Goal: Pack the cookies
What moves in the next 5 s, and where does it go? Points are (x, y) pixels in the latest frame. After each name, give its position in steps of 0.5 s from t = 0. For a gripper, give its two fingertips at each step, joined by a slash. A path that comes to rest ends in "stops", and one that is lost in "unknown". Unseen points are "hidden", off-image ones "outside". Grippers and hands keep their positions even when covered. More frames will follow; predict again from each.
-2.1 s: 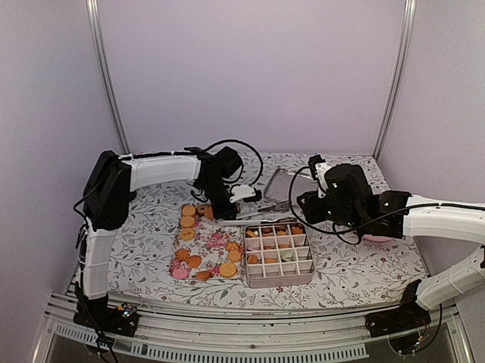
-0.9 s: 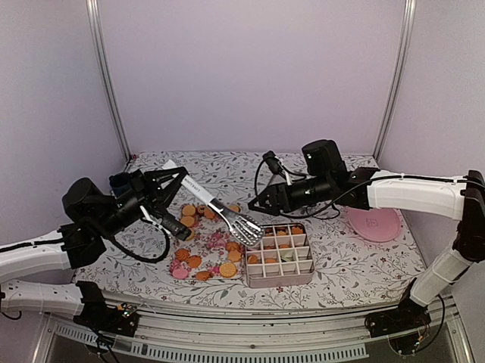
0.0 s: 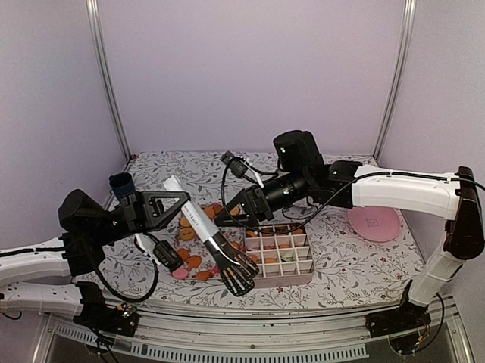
white-handled metal tongs: (211, 237) (214, 236) (217, 234) (215, 230) (253, 173) (251, 158) (225, 153) (215, 153) (224, 148) (214, 157) (216, 158)
robot's left gripper: (188, 194)/(188, 194) (192, 196)/(193, 196) (197, 194)/(197, 195) (195, 186)/(199, 189) (188, 145)/(197, 185) (208, 194)/(201, 224) (198, 210)/(189, 222) (198, 211)/(191, 218) (192, 208)/(182, 220) (196, 204)/(186, 212) (199, 207)/(191, 213)
robot's right gripper: (217, 223)/(219, 218) (217, 235)/(218, 228) (214, 243)/(216, 239) (212, 234)/(212, 233) (252, 178)/(253, 178) (248, 164)/(250, 163) (215, 156)/(216, 155) (208, 159)/(209, 158) (220, 153)/(221, 152) (209, 162)/(211, 160) (198, 163)/(199, 162)

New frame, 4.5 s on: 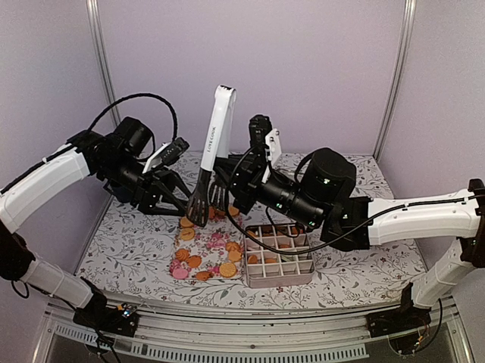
white-handled metal tongs: (214, 157) (216, 158) (218, 160) (216, 163) (204, 164) (204, 161) (205, 167) (207, 173) (209, 174) (210, 179) (215, 192)
robot's left gripper: (196, 204)/(186, 212) (199, 207)/(191, 213) (200, 206)/(185, 221) (199, 207)/(181, 222) (197, 213)/(190, 219) (196, 218)/(195, 218) (194, 219)/(194, 219) (194, 219)/(194, 219) (193, 222)/(193, 222) (191, 221)/(191, 221) (194, 196)/(187, 214)
robot's right gripper: (209, 162)/(211, 160) (198, 163)/(199, 162) (209, 166)/(210, 165) (218, 165)/(219, 164) (200, 165)/(202, 164) (194, 166)/(205, 157) (206, 179)/(233, 161) (205, 180)/(225, 163) (196, 176)/(208, 165) (202, 175)/(208, 169) (210, 185)/(217, 180)

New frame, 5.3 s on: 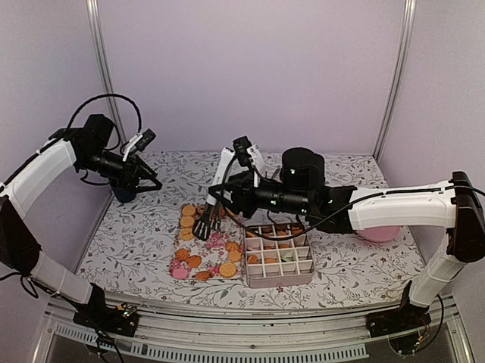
white-handled metal tongs: (215, 196) (180, 215) (176, 222) (173, 227) (188, 219) (213, 205) (251, 204) (296, 210) (303, 218) stops
orange swirl cookie: (182, 255) (182, 255) (182, 255) (183, 254) (195, 247) (216, 233) (251, 234) (294, 243) (303, 253) stops
robot's left gripper: (156, 176)/(161, 187) (130, 197)/(139, 206) (129, 198)/(138, 207) (127, 196)/(138, 206) (126, 192)/(137, 203) (125, 189)/(136, 200) (125, 185)/(137, 196) (129, 187)/(140, 198) (134, 190)/(145, 199) (139, 192)/(149, 202) (139, 190)/(149, 201)
robot's right gripper: (208, 192)/(217, 185) (172, 214)/(181, 204) (167, 221)/(176, 211) (166, 231)/(175, 219) (169, 227)/(175, 220) (186, 206)/(194, 199) (258, 197)/(268, 192) (294, 206)/(304, 201) (299, 216)/(309, 211) stops

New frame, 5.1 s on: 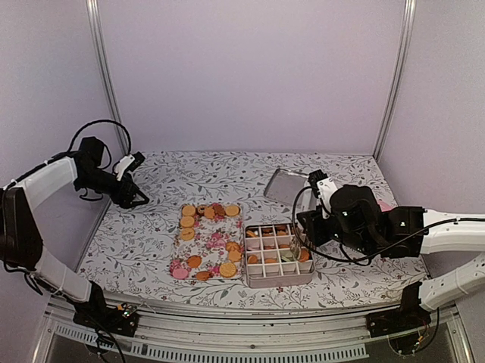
white-handled metal tongs: (303, 221) (306, 218) (308, 216) (279, 205) (230, 191) (223, 208) (222, 215) (226, 216) (230, 213) (235, 208) (233, 208)
orange swirl cookie: (233, 247) (233, 247) (233, 247) (233, 247) (233, 247) (233, 247) (233, 247) (233, 247) (232, 247) (228, 248) (217, 252)
robot's right gripper: (298, 216)/(311, 210) (294, 221)/(307, 216) (298, 219)/(310, 213) (291, 201)/(304, 195) (215, 191)/(226, 184) (208, 210)/(218, 202) (213, 214)/(223, 206) (217, 216)/(228, 209) (219, 216)/(226, 211) (232, 201)/(240, 196) (237, 214)/(244, 209)

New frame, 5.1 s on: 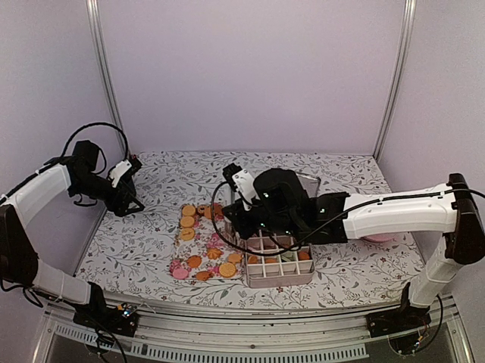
white-handled metal tongs: (233, 208) (209, 217) (207, 221) (207, 224) (207, 226) (209, 220) (225, 210) (260, 226) (258, 230) (251, 222) (220, 206)
orange swirl cookie: (214, 253) (214, 253) (214, 253) (215, 252) (215, 252) (217, 246) (230, 239) (261, 258) (259, 270) (256, 275) (256, 275)
robot's right gripper: (223, 211)/(229, 207) (202, 218)/(210, 212) (199, 222)/(209, 215) (200, 224)/(210, 215) (198, 228)/(209, 219) (203, 226)/(210, 220) (214, 197)/(222, 191) (255, 228)/(263, 222) (252, 233)/(262, 226) (250, 231)/(262, 223) (204, 204)/(217, 194)

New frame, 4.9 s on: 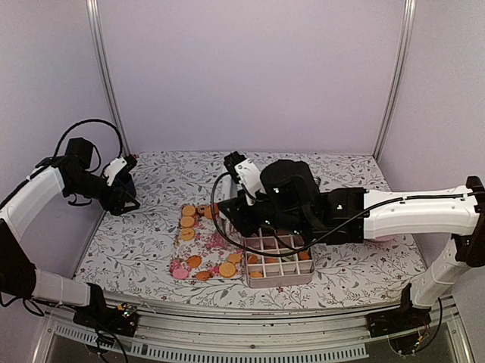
white-handled metal tongs: (230, 200) (211, 218) (220, 229) (223, 229) (223, 228) (225, 218) (239, 206) (276, 225) (273, 227) (272, 222) (268, 224)
round golden cookie: (234, 259) (234, 259) (234, 259) (235, 259) (234, 259) (236, 253) (240, 250) (278, 271) (277, 271) (275, 264) (272, 266)
robot's right gripper: (218, 207)/(231, 198) (204, 225)/(215, 216) (215, 227)/(226, 218) (217, 228)/(228, 221) (216, 227)/(225, 220) (213, 217)/(219, 212) (234, 194)/(240, 190) (271, 221)/(276, 218) (266, 223)/(271, 219) (264, 217)/(269, 213) (259, 220)/(265, 215)

